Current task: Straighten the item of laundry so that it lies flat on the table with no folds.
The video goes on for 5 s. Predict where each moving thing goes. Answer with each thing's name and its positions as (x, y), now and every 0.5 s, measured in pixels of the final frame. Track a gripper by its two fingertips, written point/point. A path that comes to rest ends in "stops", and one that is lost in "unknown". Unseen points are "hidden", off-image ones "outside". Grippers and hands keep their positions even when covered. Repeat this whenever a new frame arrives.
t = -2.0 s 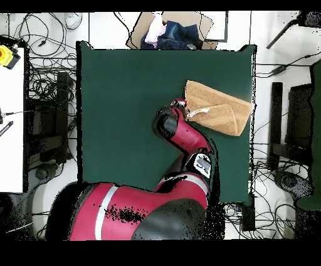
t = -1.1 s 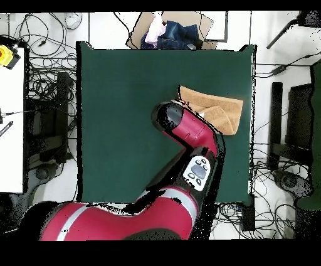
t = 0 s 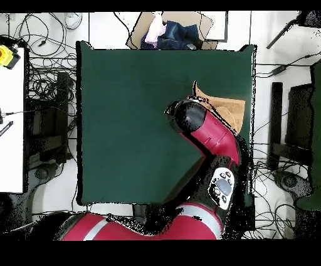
tan towel: (211, 110) (211, 109) (209, 108) (204, 105) (199, 101) (194, 99) (194, 100) (194, 100) (194, 100) (193, 101) (193, 103)
gripper: (197, 109)/(197, 109) (205, 99)/(205, 100) (196, 92)/(196, 92) (188, 90)/(188, 90) (180, 87)/(180, 87) (172, 91)/(172, 91) (182, 99)/(181, 101) (181, 94)/(180, 103) (178, 94)/(177, 103) (178, 94)/(177, 103) (178, 105)/(180, 113)

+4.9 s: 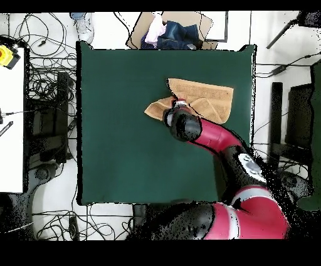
tan towel: (193, 102) (194, 105) (199, 107) (191, 104) stops
gripper: (178, 104)/(179, 113) (187, 110)/(189, 119) (207, 115)/(208, 124) (226, 128)/(226, 137) (226, 126)/(226, 136) (231, 122)/(230, 131) (235, 132)/(233, 141) (231, 143)/(230, 151) (236, 144)/(235, 152) (244, 153)/(244, 163) (249, 143)/(248, 153)

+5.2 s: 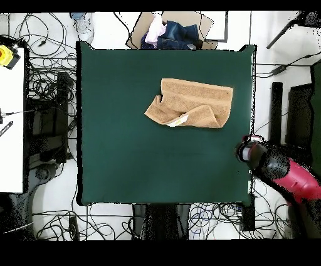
tan towel: (191, 104) (191, 104) (191, 104) (192, 102) (194, 99) stops
gripper: (245, 139)/(244, 148) (231, 131)/(231, 139) (230, 108)/(231, 116) (231, 101)/(232, 109) (236, 90)/(236, 98) (238, 87)/(238, 95) (239, 86)/(239, 95) (239, 87)/(239, 96) (246, 88)/(246, 97) (257, 83)/(256, 92) (250, 86)/(249, 95)

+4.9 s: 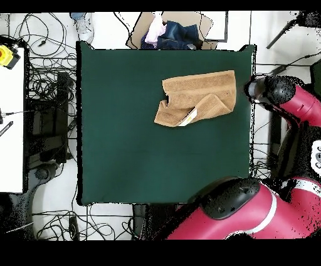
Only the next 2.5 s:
gripper: (253, 85)/(252, 94) (242, 87)/(242, 96) (235, 86)/(235, 95) (235, 86)/(235, 94) (232, 82)/(231, 91) (224, 75)/(223, 84)

